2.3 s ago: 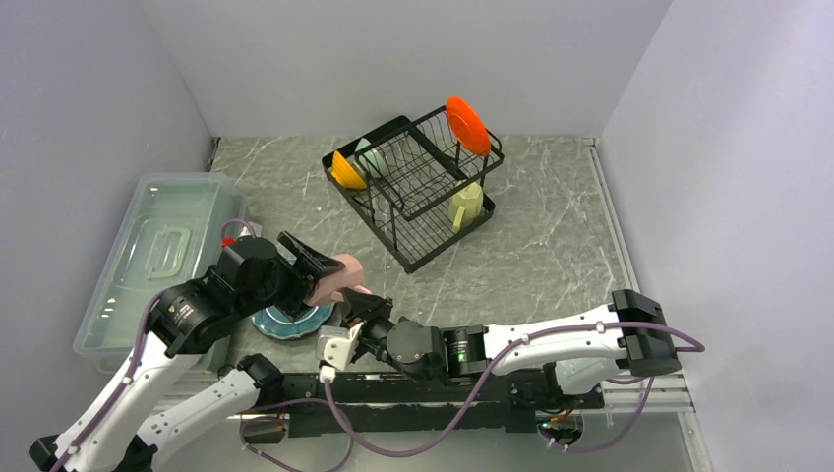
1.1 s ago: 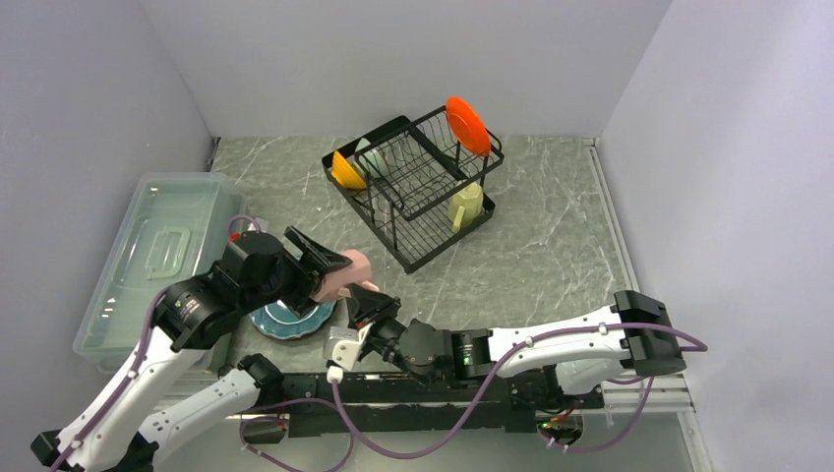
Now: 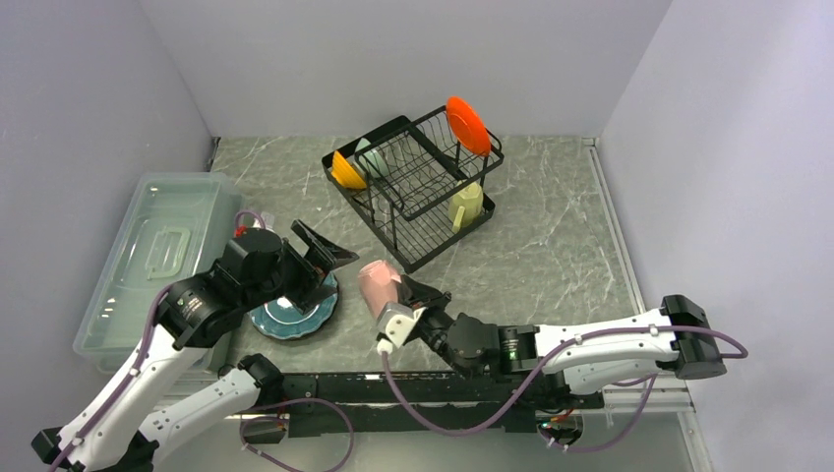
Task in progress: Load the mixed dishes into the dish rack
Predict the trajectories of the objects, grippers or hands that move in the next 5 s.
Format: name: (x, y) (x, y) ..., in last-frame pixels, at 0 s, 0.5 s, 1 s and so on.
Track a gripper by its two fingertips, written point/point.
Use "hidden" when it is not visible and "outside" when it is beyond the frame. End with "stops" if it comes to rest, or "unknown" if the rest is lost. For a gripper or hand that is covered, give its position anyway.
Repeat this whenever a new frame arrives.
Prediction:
pink mug: (382, 288) (404, 282) (422, 290) (438, 295) (451, 298) (456, 299) stops
robot's left gripper: (335, 287)/(356, 256) (340, 282)/(361, 251) (342, 284)/(364, 254) (343, 287)/(366, 258) (342, 292)/(367, 266) (343, 291)/(367, 265) (347, 295)/(372, 271) (342, 298)/(367, 275) stops
robot's right gripper: (398, 278)/(400, 275) (414, 280)/(416, 277) (420, 284)/(420, 284) (427, 294)/(430, 291) (439, 290)/(468, 277) (449, 292)/(485, 283) (446, 299)/(484, 292) (439, 291)/(477, 288) (437, 299)/(473, 295) (438, 306)/(474, 304) (440, 306)/(472, 304)

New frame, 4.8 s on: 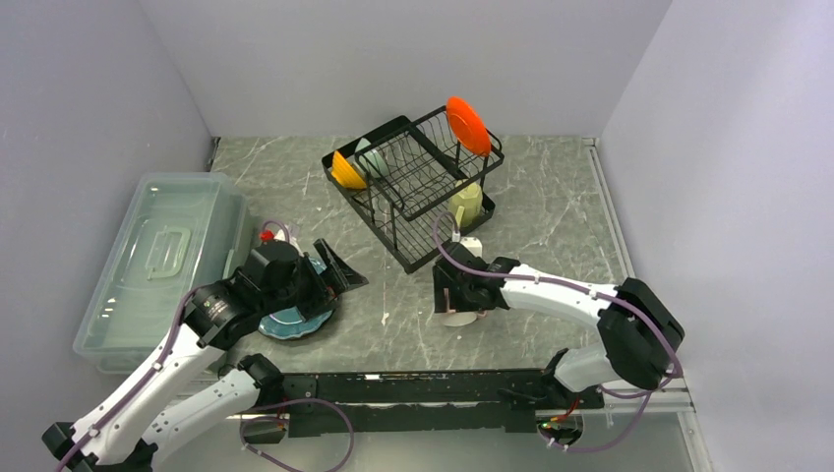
pink mug: (459, 301) (459, 296) (447, 294) (435, 298) (426, 304) (420, 314) (408, 317) (396, 316) (393, 317) (391, 324) (359, 349)
robot's left gripper: (338, 301)/(365, 281) (340, 301)/(367, 281) (354, 299)/(381, 283) (373, 291)/(394, 283) (390, 276)/(394, 286) (392, 277)/(377, 310) (377, 296)/(360, 323) (369, 305)/(356, 324) (367, 310)/(363, 317) (370, 309)/(366, 316) (365, 319)/(360, 326)
robot's right gripper: (440, 306)/(471, 305) (442, 301)/(474, 298) (440, 302)/(466, 293) (423, 312)/(434, 291) (439, 328)/(421, 299) (440, 341)/(407, 309) (421, 344)/(383, 309) (411, 344)/(372, 310) (408, 347)/(370, 313) (414, 352)/(378, 310) (432, 350)/(397, 299)

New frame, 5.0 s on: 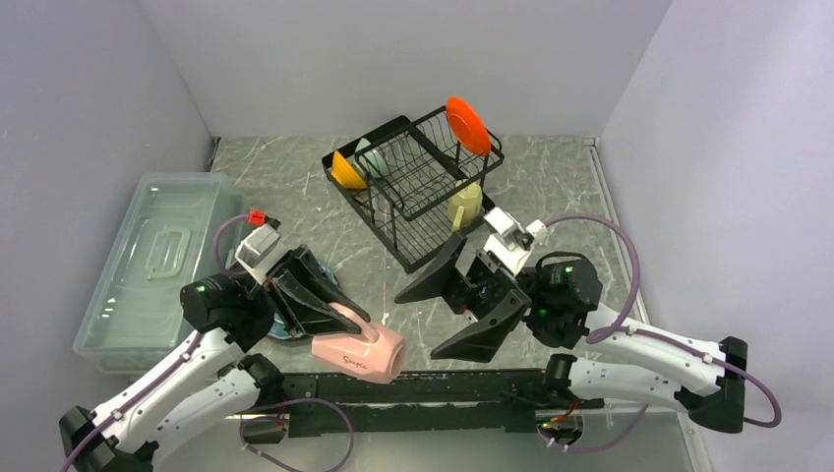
pink mug: (358, 349) (371, 336) (382, 317) (382, 314) (382, 312) (384, 304) (384, 295) (382, 292) (379, 288) stops
robot's left gripper: (365, 318)/(361, 325) (382, 304)/(379, 310) (390, 281)/(389, 286) (389, 277)/(388, 282) (386, 276)/(384, 281) (384, 268)/(383, 273) (381, 258)/(380, 263) (379, 254)/(379, 258) (372, 249)/(371, 253) (361, 246)/(359, 251) (353, 246)/(351, 251)
robot's right gripper: (430, 349)/(396, 298) (414, 334)/(402, 288) (412, 328)/(414, 290) (398, 335)/(403, 300) (392, 338)/(396, 301) (401, 323)/(406, 290) (398, 312)/(401, 277) (381, 318)/(388, 278) (380, 308)/(391, 264) (372, 298)/(384, 254) (368, 290)/(379, 250)

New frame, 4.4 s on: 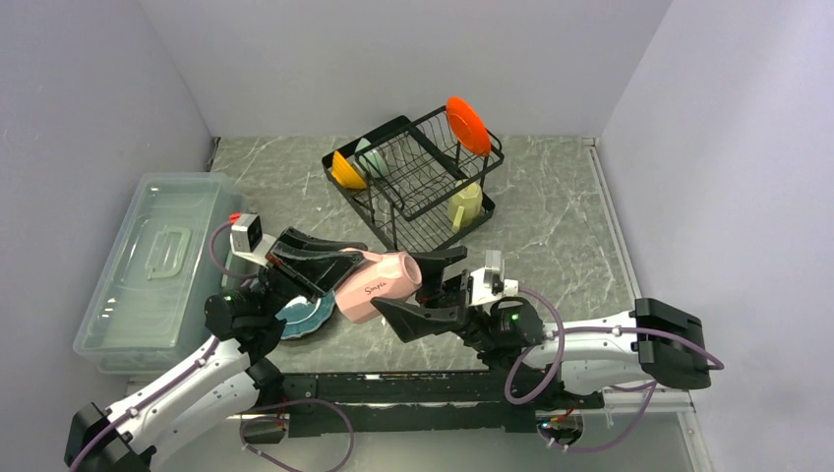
pink mug: (377, 286) (374, 287) (372, 288) (381, 287) (399, 284) (426, 282) (442, 279) (444, 263) (437, 245) (431, 234) (427, 227)
robot's left gripper: (362, 246)/(360, 251) (353, 245)/(351, 251) (353, 242)/(349, 251) (352, 231)/(344, 251) (355, 231)/(352, 248) (358, 233)/(362, 247) (359, 239)/(373, 249) (346, 250)/(368, 262) (338, 254)/(363, 270) stops
robot's right gripper: (373, 299)/(384, 254) (368, 290)/(379, 250) (368, 290)/(378, 250) (368, 293)/(380, 253) (396, 287)/(408, 245) (414, 280)/(436, 246) (422, 277)/(452, 252) (425, 255)/(455, 236) (417, 234)/(447, 219) (413, 224)/(442, 212) (406, 215)/(434, 203)

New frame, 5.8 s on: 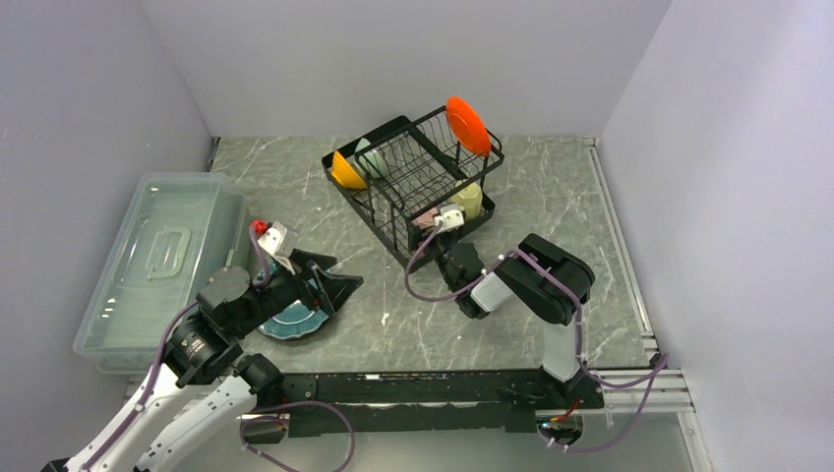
robot's left gripper: (336, 259)/(362, 277) (336, 259)/(362, 277) (338, 260)/(363, 278) (338, 261)/(363, 279) (338, 260)/(363, 278) (333, 262)/(363, 276) (329, 263)/(361, 275) (318, 267)/(352, 279) (312, 273)/(346, 286) stops
robot's right gripper: (407, 219)/(436, 210) (409, 217)/(438, 210) (406, 215)/(439, 205) (407, 215)/(442, 204) (423, 219)/(459, 209) (432, 247)/(464, 237) (403, 269)/(433, 258) (373, 247)/(405, 241) (377, 241)/(401, 238) (382, 229)/(398, 227) (393, 226)/(393, 226)

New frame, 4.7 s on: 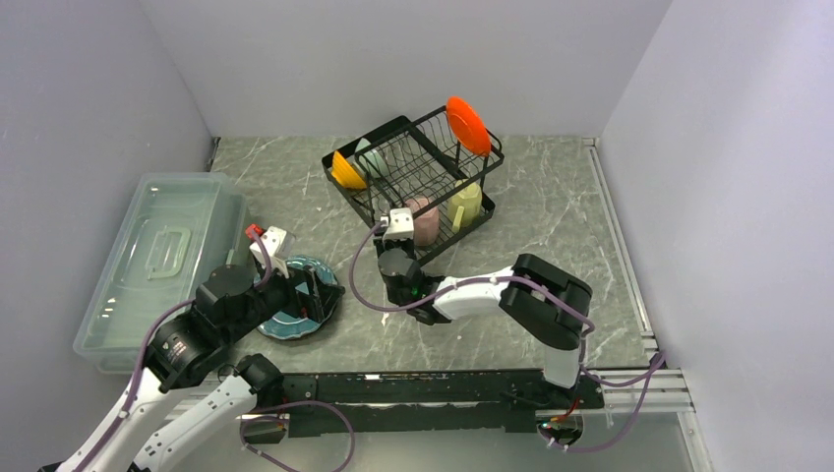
pink mug: (421, 220) (421, 222) (443, 234) (465, 249) (474, 255) (477, 257) stops
black wire dish rack: (413, 186) (414, 188) (423, 197) (437, 212) (442, 217) stops
red-orange plate: (468, 125) (469, 126) (481, 134) (495, 145) (500, 148) stops
yellow-orange bowl: (347, 171) (347, 172) (354, 195) (367, 226) (372, 236) (375, 240) stops
pale green bowl: (371, 159) (371, 159) (371, 180) (382, 205) (386, 214) stops
yellow-green mug: (465, 205) (465, 205) (479, 211) (495, 219) (501, 221) stops
robot's left gripper: (310, 273)/(343, 287) (310, 274)/(343, 287) (309, 273)/(343, 287) (308, 273)/(342, 286) (308, 273)/(342, 286) (308, 274)/(342, 286) (302, 277)/(340, 283) (295, 279)/(334, 283) (283, 279)/(318, 278) (272, 275)/(301, 273) (267, 276)/(295, 274)
robot's right gripper: (386, 226)/(397, 225) (393, 228)/(394, 228) (419, 247)/(420, 247) (457, 268)/(457, 268) (474, 279)/(480, 277) (470, 280)/(497, 273) (450, 302)/(474, 293) (399, 319)/(423, 306) (352, 311)/(377, 302) (331, 305)/(352, 303) (324, 302)/(341, 302)

